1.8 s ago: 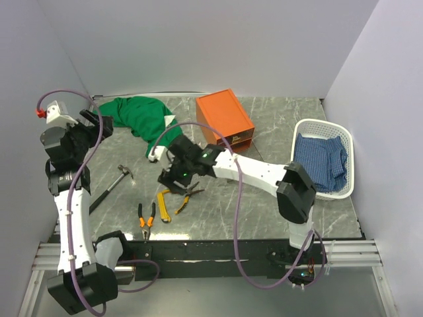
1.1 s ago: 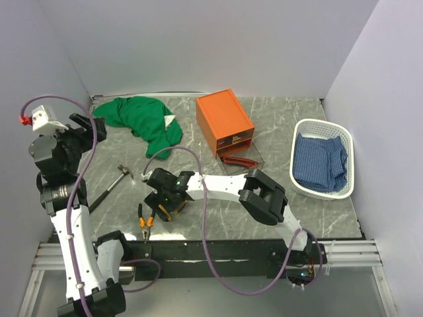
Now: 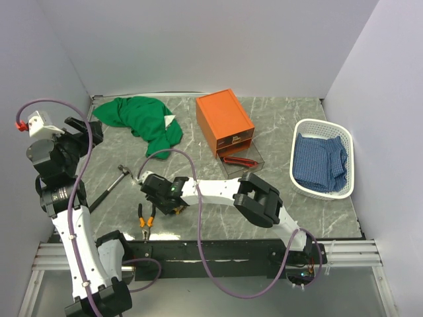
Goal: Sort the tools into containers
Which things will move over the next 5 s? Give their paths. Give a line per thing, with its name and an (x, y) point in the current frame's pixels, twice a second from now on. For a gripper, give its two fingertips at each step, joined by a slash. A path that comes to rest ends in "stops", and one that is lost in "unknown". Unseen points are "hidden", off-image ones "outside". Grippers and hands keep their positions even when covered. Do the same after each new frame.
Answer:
yellow utility knife: (171, 208) hidden (182, 145) hidden hidden hidden hidden hidden hidden hidden hidden
robot's left gripper: (81, 133)/(98, 121) (84, 130)/(100, 118) (92, 123)/(107, 113) (92, 119)/(107, 110) (92, 121)/(107, 111) (94, 125)/(109, 115) (102, 139)/(116, 128) (114, 151)/(127, 141) (118, 150)/(132, 141) (116, 146)/(130, 138) (113, 145)/(128, 137)
robot's right gripper: (165, 208)/(168, 204) (166, 196)/(169, 192) (200, 151)/(204, 148) (243, 157)/(245, 152) (244, 163)/(244, 158) (241, 163)/(243, 150) (217, 172)/(219, 158) (207, 185)/(207, 171) (206, 186)/(205, 172) (209, 194)/(205, 181) (201, 195)/(197, 183)

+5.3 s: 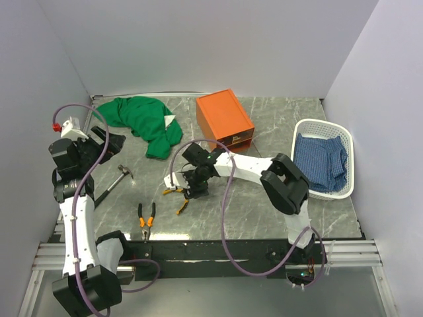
yellow needle-nose pliers: (184, 195) (180, 196) (183, 180) (192, 164) (218, 155) (235, 156) (239, 159) stops
robot's left gripper: (109, 145)/(123, 136) (105, 144)/(119, 134) (101, 131)/(114, 121) (101, 127)/(114, 118) (102, 127)/(115, 118) (102, 127)/(115, 117) (102, 127)/(116, 118) (90, 140)/(110, 129) (84, 145)/(104, 133) (90, 147)/(109, 136) (94, 147)/(111, 135)
robot's right gripper: (194, 198)/(189, 187) (191, 193)/(191, 193) (191, 185)/(191, 183) (203, 169)/(203, 166) (230, 156)/(230, 153) (251, 157)/(252, 154) (237, 161)/(240, 150) (184, 200)/(179, 187) (152, 229)/(144, 218) (153, 229)/(145, 220) (158, 224)/(153, 219)

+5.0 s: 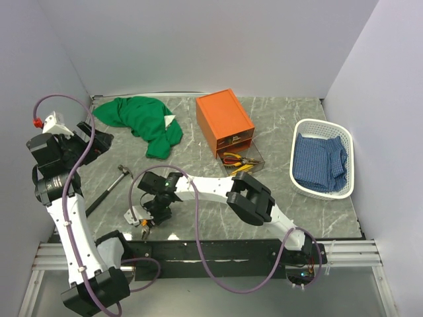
yellow utility knife: (241, 170) (241, 170) (241, 170) (241, 170) (241, 170) (241, 170) (240, 170) (240, 169) (235, 158) hidden hidden
yellow needle-nose pliers: (240, 160) (240, 160) (240, 160) (240, 160) (240, 160) (240, 160) (240, 160) (239, 158) (234, 149) hidden hidden
orange and black pliers: (147, 221) (168, 202) (225, 153) (238, 160) (238, 161) (238, 162) (238, 161) (237, 159) (233, 150) hidden hidden
clear plastic drawer: (240, 162) (240, 162) (240, 162) (240, 162) (240, 162) (240, 162) (240, 162) (239, 160) (234, 150) (232, 144) (231, 141)
robot's left gripper: (94, 146)/(111, 135) (95, 130)/(110, 120) (112, 113)/(127, 105) (115, 115)/(130, 107) (120, 109)/(136, 103) (165, 97)/(180, 97) (192, 100)/(192, 100) (206, 116)/(206, 116) (208, 118)/(208, 118) (208, 119)/(208, 119) (186, 109)/(199, 115)
robot's right gripper: (158, 224)/(154, 219) (172, 204)/(172, 204) (228, 156)/(228, 156) (242, 163)/(242, 163) (241, 162)/(243, 155) (256, 174)/(260, 166) (262, 176)/(262, 176) (258, 172)/(258, 172) (249, 154)/(249, 154) (250, 140)/(250, 140) (250, 143)/(260, 139)

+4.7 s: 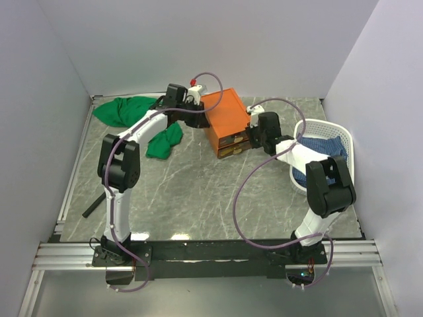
claw hammer: (108, 191) (108, 191) (108, 191) (108, 191) (115, 187) (144, 153) (153, 182) (153, 186) (154, 186) (154, 184) (165, 152)
robot's left gripper: (208, 125)/(210, 126) (121, 114)/(135, 121) (89, 184)/(101, 192) (93, 195)/(102, 202) (104, 199)/(107, 201) (149, 128)/(149, 128) (150, 130)/(160, 135) (150, 174)/(165, 174) (152, 182)/(165, 180) (156, 183)/(156, 183) (161, 153)/(161, 153)
robot's right gripper: (251, 139)/(251, 139) (249, 147)/(261, 142) (247, 151)/(259, 146) (247, 149)/(259, 144) (252, 147)/(264, 142) (261, 141)/(273, 138) stops

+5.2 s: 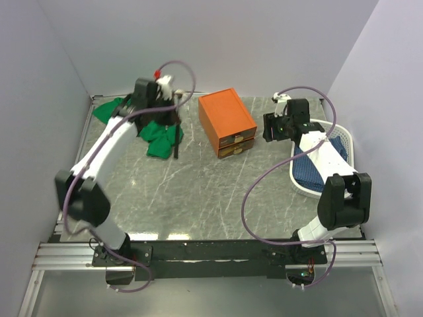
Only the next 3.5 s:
claw hammer: (177, 124) (207, 104) (223, 98) (226, 102) (226, 105) (225, 107) stops
robot's left gripper: (180, 121)/(180, 121) (214, 95)/(214, 95) (227, 94)/(228, 94) (227, 97)/(227, 97) (227, 101)/(227, 101) (227, 104)/(227, 104) (221, 103)/(232, 99) (197, 85)/(215, 82)
robot's right gripper: (264, 136)/(277, 133) (265, 139)/(277, 136) (265, 139)/(278, 136) (266, 141)/(279, 138) (266, 141)/(278, 139) (266, 141)/(279, 139) (266, 142)/(278, 140) (271, 130)/(291, 127)

